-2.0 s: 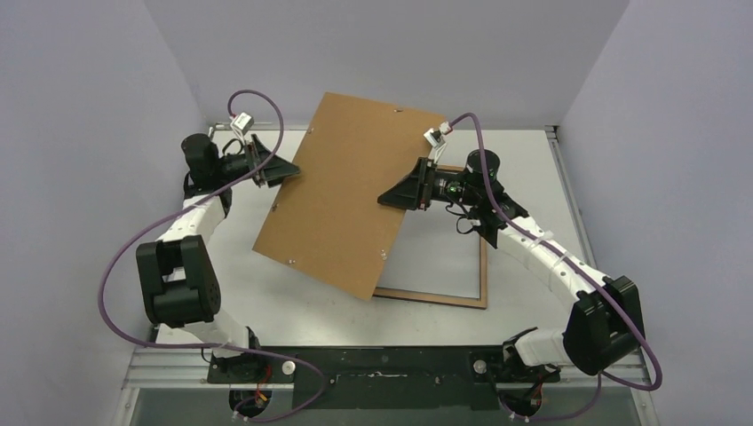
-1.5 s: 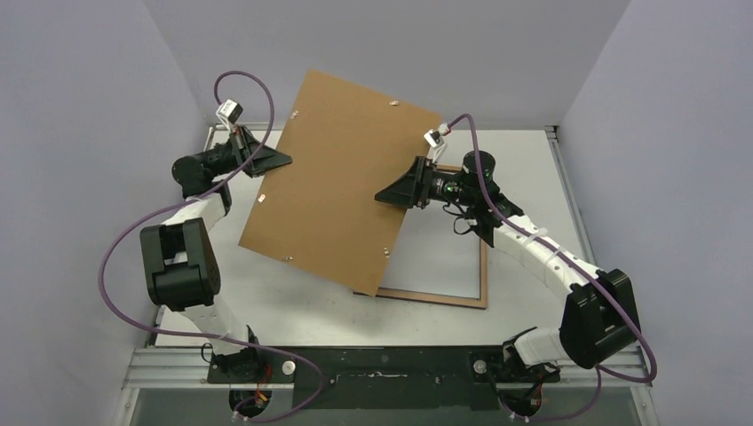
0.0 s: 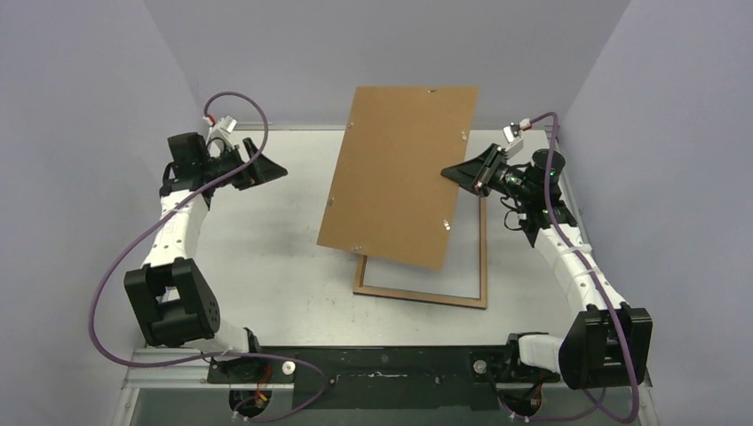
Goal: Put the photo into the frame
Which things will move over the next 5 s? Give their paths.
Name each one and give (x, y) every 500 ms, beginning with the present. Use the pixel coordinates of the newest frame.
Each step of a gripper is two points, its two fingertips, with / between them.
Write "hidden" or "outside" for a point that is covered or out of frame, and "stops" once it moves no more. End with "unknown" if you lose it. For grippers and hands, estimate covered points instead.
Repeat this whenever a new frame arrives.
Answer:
brown backing board: (400, 175) (421, 205) (430, 205) (430, 205) (427, 208) (424, 213) (423, 215) (420, 219) (416, 223) (413, 225) (411, 228)
robot's left gripper: (272, 175)/(286, 170) (313, 203)/(329, 204) (321, 207)/(338, 208) stops
robot's right gripper: (442, 172)/(442, 173) (460, 195)/(461, 196) (469, 193)/(470, 194) (469, 194)/(469, 195) (464, 196)/(465, 197) (462, 201)/(463, 202) (460, 203)/(461, 204) (458, 205)/(459, 206) (456, 211)/(457, 212) (449, 208)/(450, 209) (447, 215)/(454, 219)

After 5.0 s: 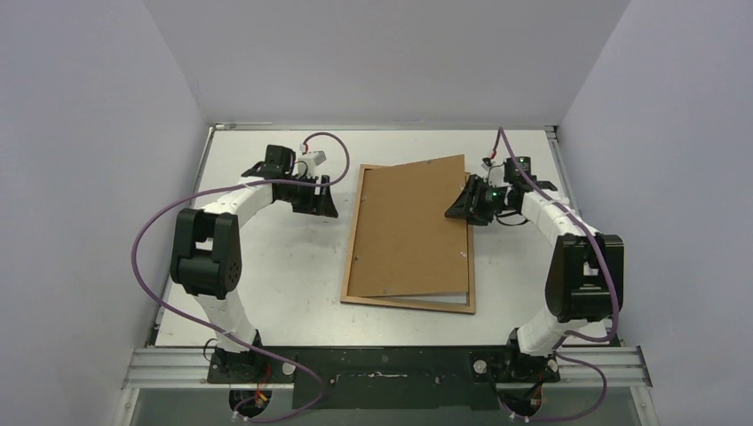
brown backing board: (411, 228) (408, 231) (407, 235) (407, 235) (407, 235) (407, 235) (407, 235) (407, 235) (395, 235) (382, 235) (380, 235)
wooden picture frame: (412, 237) (407, 235) (407, 235) (407, 235) (407, 235) (407, 235) (407, 235) (407, 235) (395, 235) (382, 235) (380, 235)
robot's left gripper: (322, 213)/(337, 214) (320, 215)/(336, 216) (320, 215)/(335, 216) (319, 215)/(334, 216) (297, 192)/(323, 198) (296, 205)/(311, 211) (315, 234)/(324, 237) (306, 228)/(319, 232) (263, 211)/(290, 216) (255, 211)/(282, 216) (290, 236)/(309, 241)
robot's right gripper: (446, 215)/(454, 220) (431, 216)/(459, 221) (434, 213)/(465, 215) (432, 206)/(463, 209) (430, 174)/(459, 180) (361, 245)/(391, 241) (414, 215)/(448, 221) (458, 214)/(485, 228) (438, 213)/(461, 227) (426, 205)/(450, 218) (343, 252)/(371, 252)

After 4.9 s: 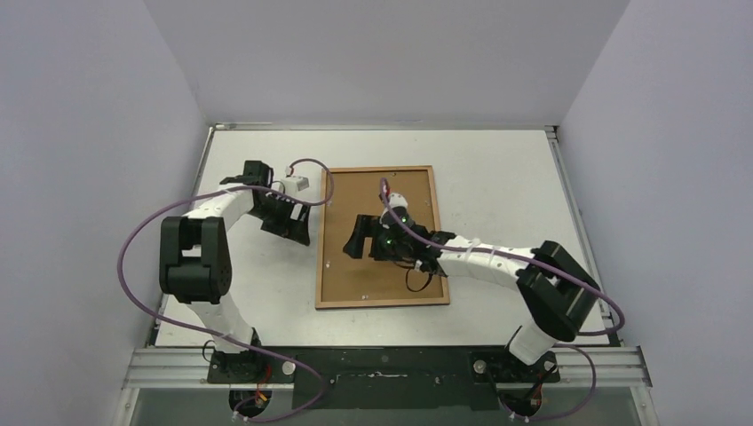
robot's left gripper: (288, 236)/(309, 242) (302, 236)/(315, 237) (308, 239)/(318, 239) (311, 240)/(315, 240) (314, 245)/(318, 245) stops
robot's right gripper: (346, 247)/(374, 248) (318, 268)/(345, 264) (310, 270)/(337, 267) (304, 268)/(330, 264) (303, 268)/(329, 264) (302, 267)/(329, 264) (301, 267)/(327, 264) (299, 266)/(325, 263) (299, 264)/(326, 261) (299, 261)/(327, 259) (304, 261)/(332, 258)

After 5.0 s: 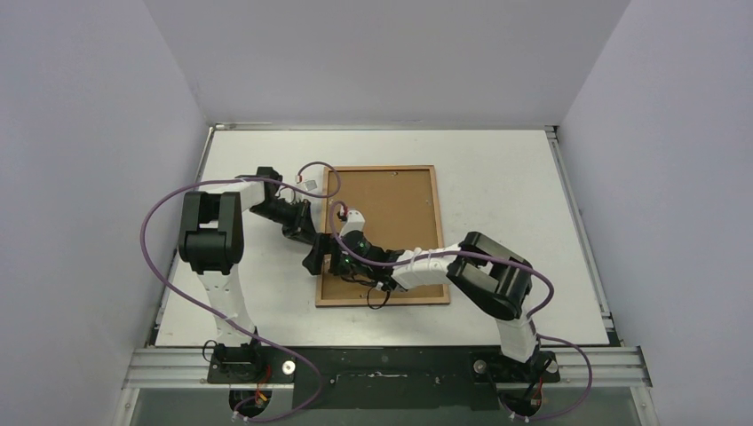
brown backing board: (381, 234) (381, 234) (381, 234) (382, 234) (384, 233) (384, 233) (390, 234) (398, 235) stops
wooden picture frame: (381, 234) (381, 234) (381, 234) (382, 234) (384, 233) (384, 233) (390, 234) (398, 235) stops
robot's left gripper: (320, 244)/(321, 244) (320, 244)/(321, 244) (320, 244)/(321, 244) (321, 243)/(321, 243) (321, 244)/(322, 243) (320, 244)/(321, 244) (326, 248)/(327, 248) (339, 261)/(340, 261) (310, 186)/(315, 186) (324, 170)/(338, 171) (332, 168)/(345, 169)
robot's right gripper: (305, 261)/(333, 258) (304, 268)/(332, 263) (298, 265)/(326, 261) (300, 263)/(327, 258) (316, 241)/(343, 237) (413, 185)/(441, 194) (416, 191)/(442, 200) (401, 183)/(426, 192) (366, 194)/(391, 198) (368, 206)/(394, 208) (376, 217)/(402, 221)

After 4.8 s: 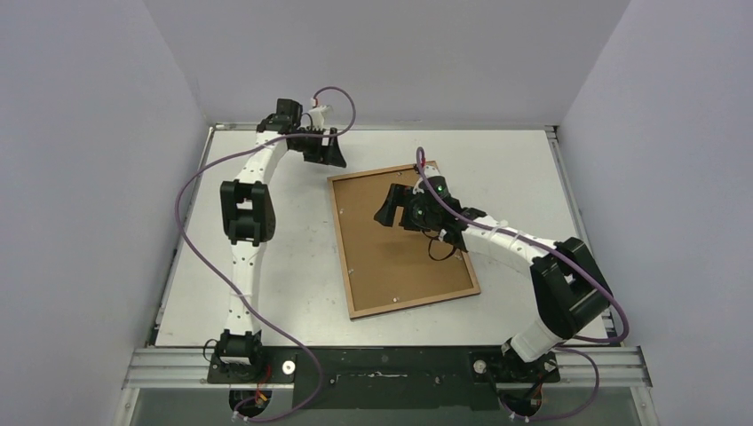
brown backing board: (398, 235) (399, 237) (403, 248) stops
wooden picture frame: (398, 235) (399, 237) (403, 248) stops
robot's left gripper: (331, 163)/(346, 165) (337, 178)/(341, 178) (330, 200)/(331, 200) (326, 205)/(328, 205) stops
robot's right gripper: (376, 217)/(402, 220) (367, 220)/(393, 222) (334, 233)/(359, 232) (319, 239)/(343, 238) (319, 244)/(342, 242) (325, 241)/(348, 240) (323, 242)/(346, 241) (319, 243)/(342, 243) (315, 241)/(337, 240) (328, 241)/(351, 241) (321, 238)/(343, 238)

